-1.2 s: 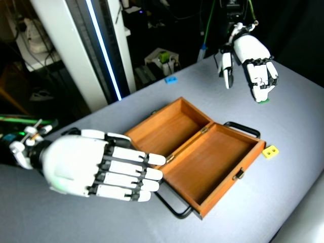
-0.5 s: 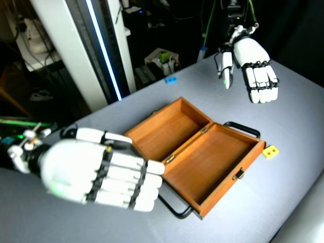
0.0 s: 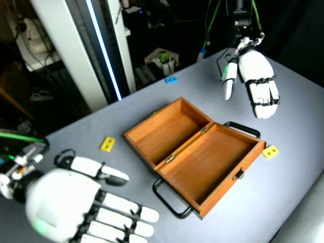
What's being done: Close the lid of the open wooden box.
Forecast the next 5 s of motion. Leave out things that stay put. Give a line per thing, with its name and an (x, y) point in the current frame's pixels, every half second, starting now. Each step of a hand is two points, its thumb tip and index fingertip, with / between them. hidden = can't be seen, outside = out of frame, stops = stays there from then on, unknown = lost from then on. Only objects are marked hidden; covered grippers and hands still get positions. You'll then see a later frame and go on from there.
wooden box with hinged lid: (195, 154) (195, 154) (195, 154) (195, 153) (193, 151) (189, 140) (184, 131) (180, 121) (176, 114) (173, 112) (171, 114)
left robot hand: (128, 179)/(157, 217) (135, 181)/(164, 217) (142, 184)/(171, 217) (149, 185)/(177, 217) (150, 181)/(177, 213) (148, 171)/(177, 201) (142, 153)/(175, 180) (137, 136)/(173, 159) (132, 126)/(168, 146) (129, 126)/(163, 146) (124, 127)/(160, 146)
right robot hand: (227, 99)/(259, 117) (225, 106)/(256, 124) (223, 112)/(253, 131) (222, 118)/(252, 136) (223, 116)/(254, 135) (224, 110)/(254, 132) (222, 99)/(248, 122) (219, 88)/(242, 111) (216, 81)/(237, 105) (215, 82)/(236, 106) (215, 84)/(237, 104)

